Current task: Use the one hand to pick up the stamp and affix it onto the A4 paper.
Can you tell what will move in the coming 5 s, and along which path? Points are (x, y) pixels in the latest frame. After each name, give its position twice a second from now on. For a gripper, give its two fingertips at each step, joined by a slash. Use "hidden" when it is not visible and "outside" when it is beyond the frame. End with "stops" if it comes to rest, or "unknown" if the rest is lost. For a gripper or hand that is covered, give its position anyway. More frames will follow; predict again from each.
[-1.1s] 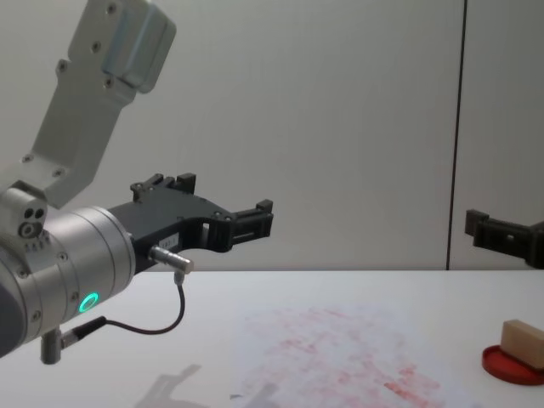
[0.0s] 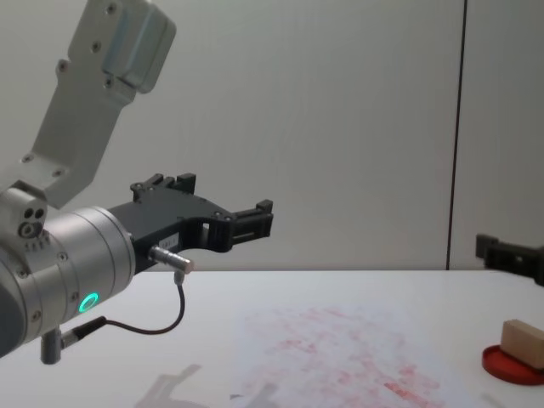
wooden block stamp: (527, 345) (527, 345) (527, 345) (527, 345) (527, 344) (523, 338) (482, 315) (450, 322) (430, 345) (424, 354) (422, 358)
right gripper: (481, 246)/(542, 231) (500, 288)/(542, 270) (502, 315)/(542, 297) (503, 336)/(542, 317) (511, 339)/(541, 328) (513, 331)/(533, 324) (477, 308)/(495, 301) (444, 315)/(461, 308) (422, 338)/(440, 330) (416, 346)/(434, 338) (414, 350)/(432, 343)

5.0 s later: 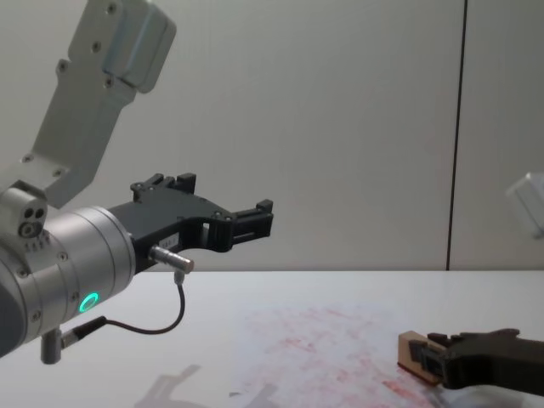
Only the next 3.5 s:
wooden block stamp: (422, 358) (452, 310) (485, 290) (516, 316) (521, 339) (514, 350) (502, 359) (502, 359)
right gripper: (414, 350)/(432, 343) (445, 301)/(463, 295) (478, 282)/(497, 276) (509, 308)/(528, 301) (511, 330)/(534, 322) (497, 326)/(542, 311) (481, 263)/(542, 246) (472, 218)/(541, 202)

